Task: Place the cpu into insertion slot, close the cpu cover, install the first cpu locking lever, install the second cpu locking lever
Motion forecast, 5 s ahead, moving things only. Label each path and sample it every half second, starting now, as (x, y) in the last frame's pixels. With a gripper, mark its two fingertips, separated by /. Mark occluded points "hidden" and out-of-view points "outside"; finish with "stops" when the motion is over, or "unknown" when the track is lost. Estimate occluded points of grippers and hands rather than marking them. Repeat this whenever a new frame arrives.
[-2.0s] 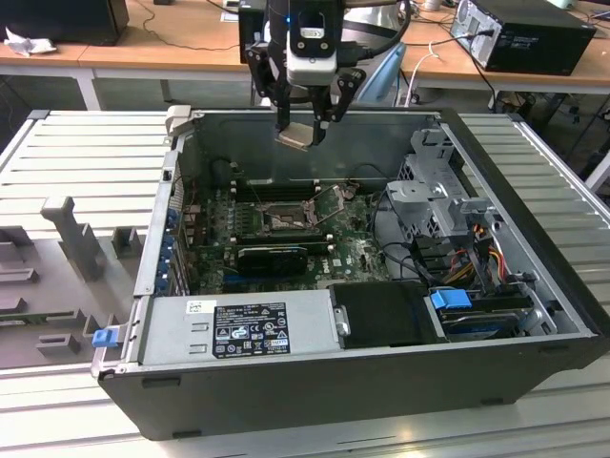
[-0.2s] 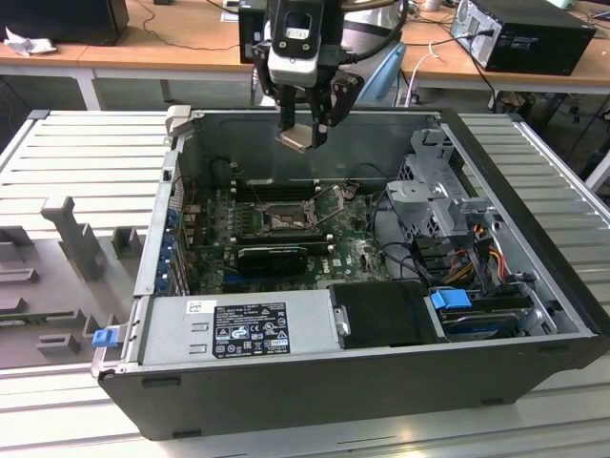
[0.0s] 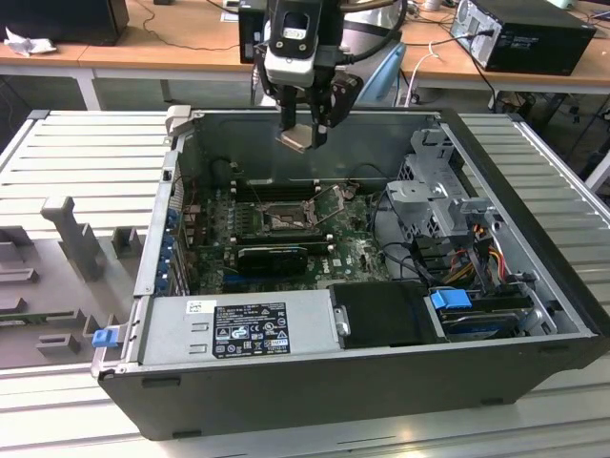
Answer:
gripper: (316, 146)/(290, 132) (316, 146)/(291, 132) (316, 147)/(292, 132) (316, 148)/(293, 132) (316, 149)/(294, 132) (315, 150)/(297, 133) (315, 151)/(298, 133) (314, 153)/(300, 134) (313, 154)/(302, 135) stops

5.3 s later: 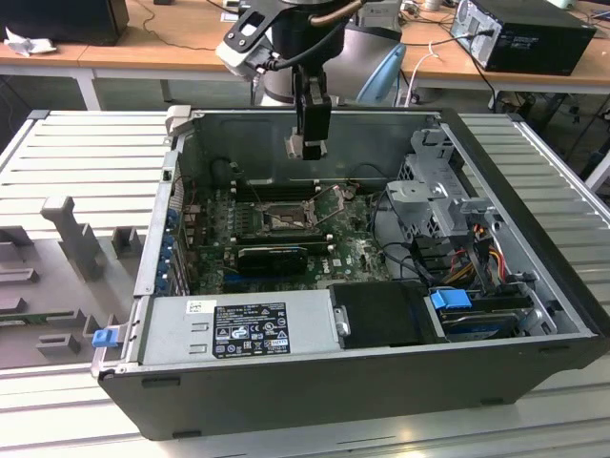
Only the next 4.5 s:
silver cpu chip: (305, 146) (305, 152) (305, 154) (305, 156) (304, 158) (304, 165) (302, 173) (298, 180) (296, 185) (294, 192)
gripper: (311, 160)/(306, 140) (310, 165)/(306, 144) (310, 167)/(305, 147) (310, 169)/(305, 148) (309, 172)/(306, 151) (309, 179)/(304, 159) (307, 186)/(303, 165) (304, 193)/(300, 173) (300, 198)/(296, 178) (298, 205)/(294, 185)

